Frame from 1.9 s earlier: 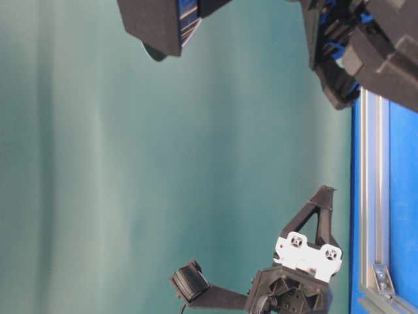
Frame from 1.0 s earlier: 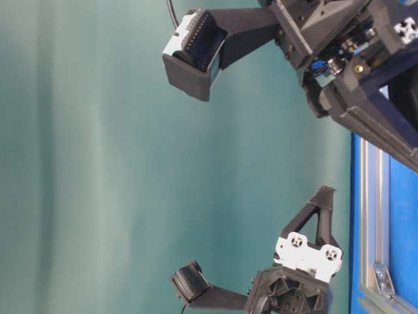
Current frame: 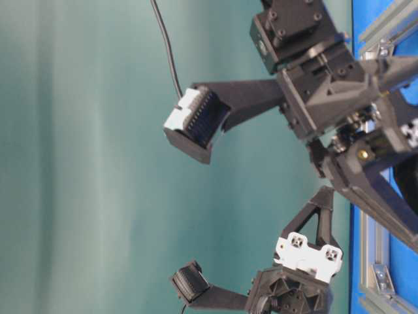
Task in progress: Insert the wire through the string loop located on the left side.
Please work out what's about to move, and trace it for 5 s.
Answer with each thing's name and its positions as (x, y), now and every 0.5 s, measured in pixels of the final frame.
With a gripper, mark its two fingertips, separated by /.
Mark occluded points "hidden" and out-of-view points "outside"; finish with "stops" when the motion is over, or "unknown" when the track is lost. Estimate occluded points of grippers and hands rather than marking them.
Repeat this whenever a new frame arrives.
left gripper: (329, 188)/(327, 186) (329, 188)/(327, 186) (329, 188)/(327, 186) (329, 188)/(327, 186) (329, 188)/(327, 186) (330, 188)/(327, 186) (330, 188)/(327, 186) (330, 194)/(327, 192) (330, 199)/(327, 198) (336, 240)/(333, 239) (345, 296)/(342, 294)

